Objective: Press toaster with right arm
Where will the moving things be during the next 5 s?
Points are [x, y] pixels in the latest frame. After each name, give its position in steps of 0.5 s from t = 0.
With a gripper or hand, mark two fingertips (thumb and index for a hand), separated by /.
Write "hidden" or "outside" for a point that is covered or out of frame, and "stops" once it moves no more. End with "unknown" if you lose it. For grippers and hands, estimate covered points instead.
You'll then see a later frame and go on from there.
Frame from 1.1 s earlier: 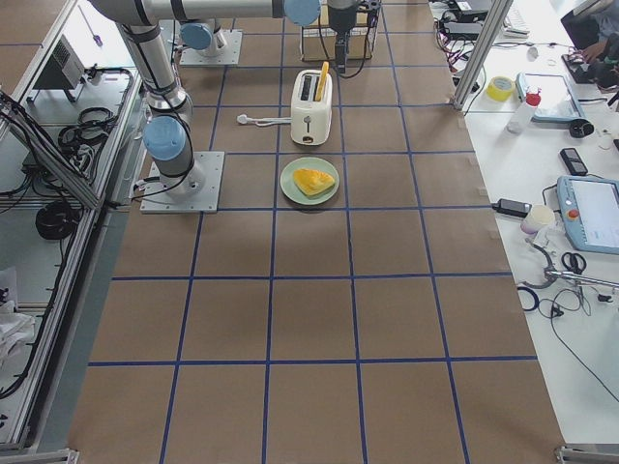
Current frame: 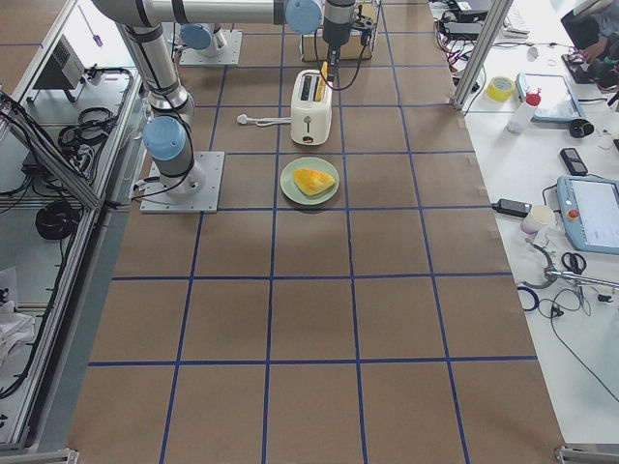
robot gripper: [331, 81]/[331, 78] [320, 97]/[320, 94] [314, 106]/[315, 104] [309, 115]/[310, 114] [306, 121]/[308, 120] [306, 122]/[308, 121] [307, 125]/[309, 124] [307, 129]/[309, 128] [307, 132]/[309, 131] [308, 134]/[310, 133] [311, 136]/[313, 134]
human hand: outside outside outside outside outside outside outside outside [553, 25]/[548, 20] [515, 16]/[507, 13] [515, 16]/[506, 13]

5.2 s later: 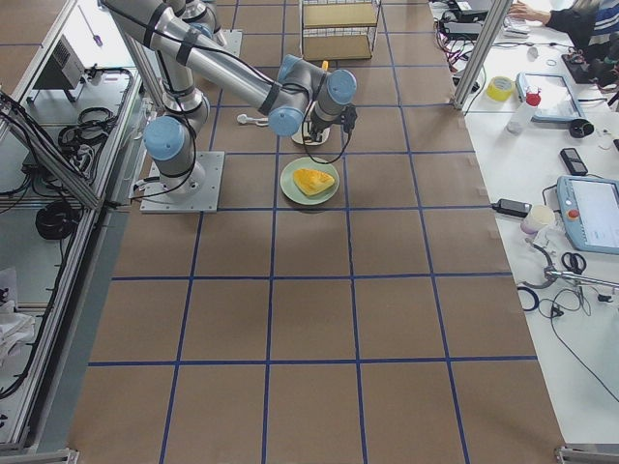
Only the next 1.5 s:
robot gripper: [312, 136]/[314, 134] [326, 117]/[326, 115] [339, 94]/[339, 91] [351, 67]/[351, 64]

